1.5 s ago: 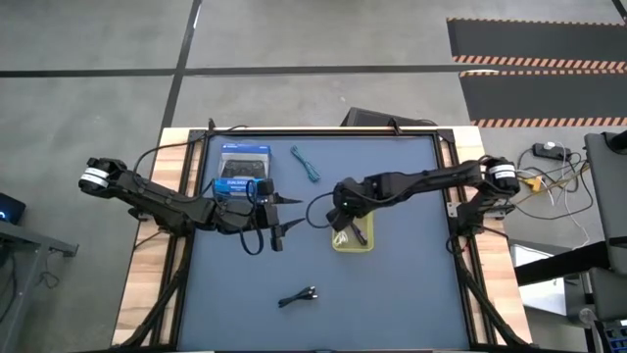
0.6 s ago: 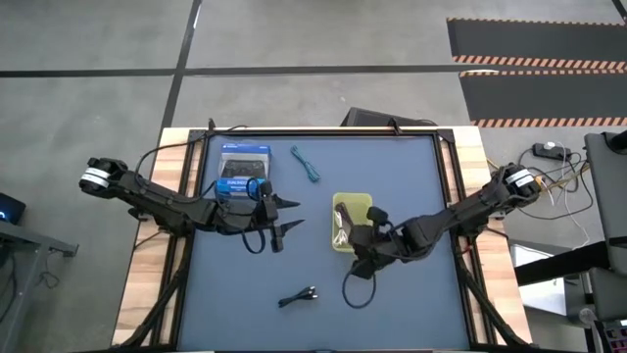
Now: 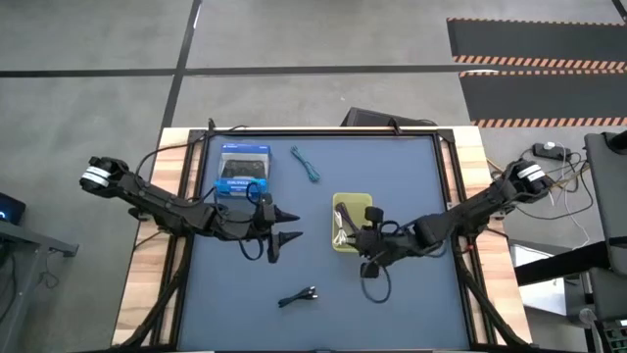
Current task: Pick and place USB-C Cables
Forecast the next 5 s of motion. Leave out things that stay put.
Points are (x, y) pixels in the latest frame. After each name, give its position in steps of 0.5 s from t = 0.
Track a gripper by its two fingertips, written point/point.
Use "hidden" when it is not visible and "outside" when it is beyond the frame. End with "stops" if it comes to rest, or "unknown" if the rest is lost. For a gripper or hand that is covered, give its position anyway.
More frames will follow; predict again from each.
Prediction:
black bundled USB-C cable: (298, 296) (298, 296) (298, 296) (298, 296) (298, 296) (298, 295) (298, 294) (298, 294) (312, 277) (321, 263) (322, 250)
robot's left gripper: (300, 220)/(303, 233) (302, 226)/(304, 239) (312, 246)/(315, 258) (307, 271)/(310, 283) (299, 290)/(303, 303) (295, 295)/(298, 308) (294, 296)/(295, 304) (291, 299)/(291, 300) (303, 273)/(303, 274) (318, 261)/(318, 262) (316, 250)/(316, 251)
robot's right gripper: (346, 243)/(347, 239) (353, 232)/(353, 228) (360, 226)/(360, 222) (364, 222)/(364, 217) (365, 219)/(365, 214) (365, 218)/(365, 214) (363, 220)/(363, 216) (363, 222)/(363, 218) (363, 232)/(363, 227) (363, 233)/(363, 229) (352, 237)/(352, 232)

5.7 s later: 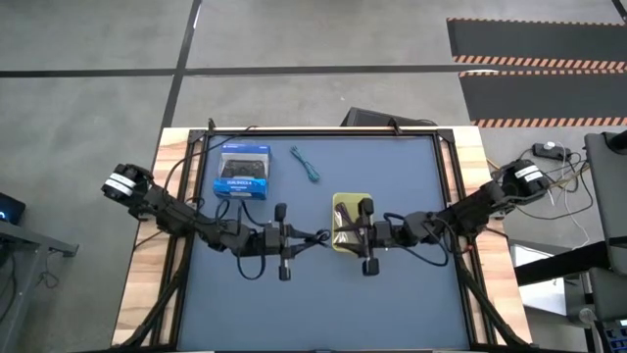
black bundled USB-C cable: (322, 237) (322, 233) (322, 232) (321, 231) (320, 231) (320, 231) (320, 230) (319, 231) (323, 225) (336, 210) (346, 210)
robot's left gripper: (318, 237)/(319, 240) (320, 232)/(320, 235) (320, 231)/(320, 234) (320, 229)/(320, 232) (320, 230)/(320, 232) (320, 229)/(320, 232) (320, 230)/(321, 233) (320, 229)/(321, 233) (319, 223)/(321, 242) (309, 219)/(312, 239) (306, 217)/(308, 236)
robot's right gripper: (334, 242)/(334, 231) (318, 240)/(319, 224) (317, 234)/(317, 225) (314, 232)/(315, 226) (314, 233)/(315, 228) (314, 234)/(315, 229) (312, 236)/(314, 220) (313, 230)/(313, 228) (315, 227)/(315, 225) (331, 210)/(331, 209) (346, 214)/(347, 213)

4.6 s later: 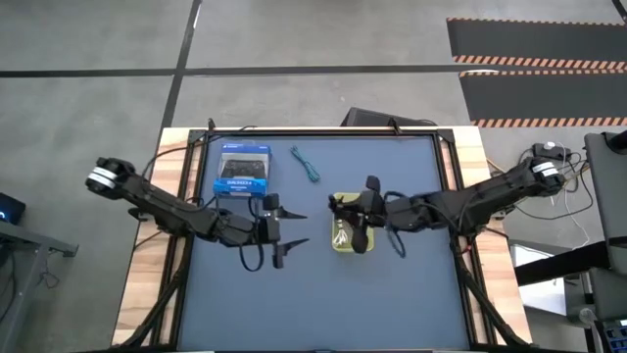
black bundled USB-C cable: (338, 207) (348, 211) hidden (357, 215) (357, 216) (357, 218) stops
robot's right gripper: (333, 209)/(334, 208) (347, 218)/(348, 216) (357, 226)/(358, 225) (356, 216)/(358, 215) (356, 214)/(357, 214) (353, 215)/(355, 215) (355, 214)/(357, 214) (353, 215)/(354, 214) (353, 220)/(354, 220) (352, 220)/(355, 219) (349, 227)/(358, 224)

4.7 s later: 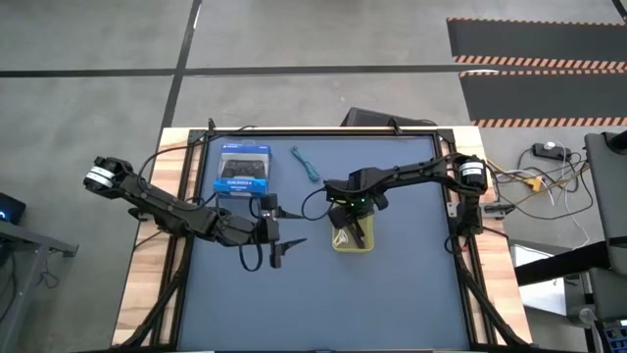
robot's left gripper: (305, 219)/(306, 238) (305, 219)/(306, 238) (305, 219)/(307, 238) (304, 219)/(307, 237) (304, 219)/(308, 236) (308, 200)/(313, 216) (312, 190)/(320, 204) (313, 182)/(315, 198) (311, 159)/(308, 173) (308, 153)/(306, 167) (308, 155)/(306, 168)
robot's right gripper: (350, 222)/(356, 219) (350, 224)/(359, 221) (353, 215)/(361, 209) (361, 226)/(364, 221) (337, 258)/(337, 258) (352, 226)/(352, 226) (372, 200)/(372, 200) stops

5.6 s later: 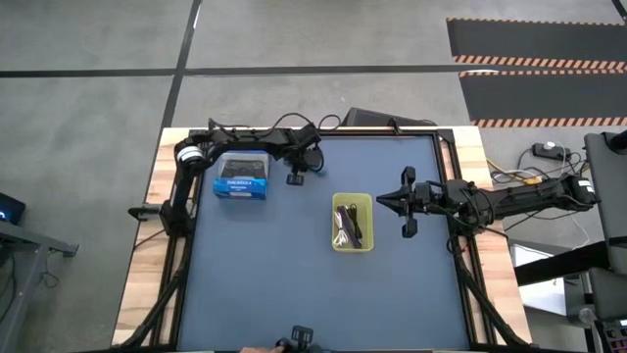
teal bundled USB-C cable: (310, 161) (319, 167) (328, 174) (316, 216) (316, 235) (318, 236) stops
robot's left gripper: (307, 162)/(307, 163) (319, 145)/(319, 146) (322, 173)/(322, 173) (311, 223)/(311, 224) (318, 236)/(318, 237) (319, 237)/(319, 238) (319, 237)/(319, 238) (319, 237)/(319, 238) (319, 237)/(319, 238) (319, 237)/(319, 238) (320, 230)/(320, 231)
robot's right gripper: (377, 198)/(377, 198) (377, 198)/(377, 198) (373, 201)/(373, 200) (369, 204)/(369, 204) (366, 206)/(366, 205) (366, 216)/(366, 215) (351, 235)/(351, 235) (334, 242)/(334, 242) (331, 243)/(331, 243) (330, 243)/(329, 236) (329, 240)/(328, 226)

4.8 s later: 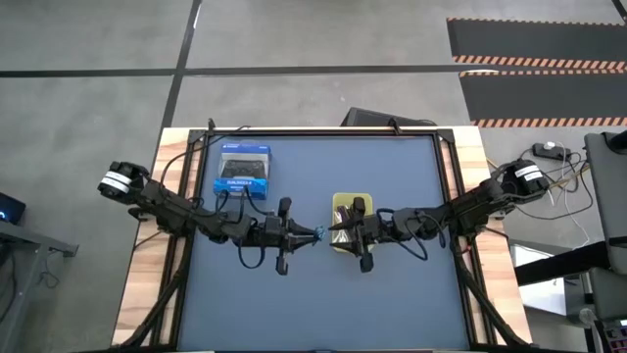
teal bundled USB-C cable: (319, 234) (325, 231) (331, 228) (332, 227) (334, 227) (342, 220) (352, 210) (355, 207) (360, 206) (364, 204) (366, 203)
robot's left gripper: (319, 235)/(319, 236) (326, 229)/(326, 230) (333, 227)/(333, 228) (334, 226)/(334, 228) (333, 225)/(334, 232) (322, 227)/(322, 242) (310, 222)/(309, 238) stops
robot's right gripper: (329, 243)/(328, 229) (329, 236)/(328, 223) (329, 236)/(328, 224) (328, 232)/(328, 227) (328, 230)/(328, 229) (339, 224)/(339, 223) (355, 217)/(355, 217) (354, 219)/(355, 218) (365, 215)/(366, 215) (375, 218)/(375, 217) (379, 217)/(379, 216)

